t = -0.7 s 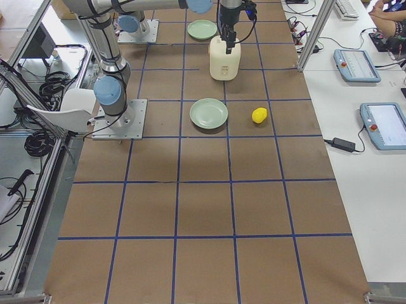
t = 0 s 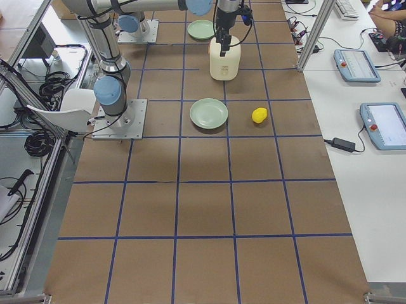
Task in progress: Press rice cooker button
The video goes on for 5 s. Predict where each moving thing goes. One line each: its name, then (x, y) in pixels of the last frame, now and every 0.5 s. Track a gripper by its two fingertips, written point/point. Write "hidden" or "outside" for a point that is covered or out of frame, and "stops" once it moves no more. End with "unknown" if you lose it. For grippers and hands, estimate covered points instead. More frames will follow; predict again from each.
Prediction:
cream rice cooker lid: (225, 46) (225, 46) (225, 46) (225, 46) (225, 46) (225, 46) (225, 46) (225, 46) (225, 44) (226, 38) (225, 31)
black robot gripper: (221, 56)/(224, 56) (223, 51)/(225, 51) (225, 47)/(227, 47) (226, 46)/(229, 46) (228, 46)/(230, 46) (227, 49)/(230, 49) (227, 51)/(229, 51) (226, 52)/(229, 52) (228, 49)/(230, 49) (232, 39)/(235, 39) (235, 42)/(238, 42)

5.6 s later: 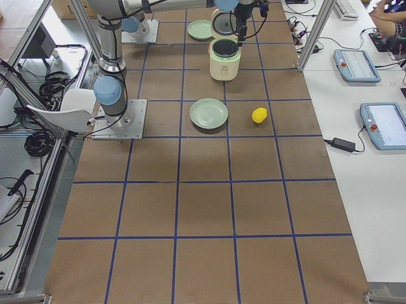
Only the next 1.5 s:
black robot gripper: (239, 46)/(241, 46) (234, 51)/(236, 51) (229, 56)/(232, 56) (226, 60)/(228, 60)

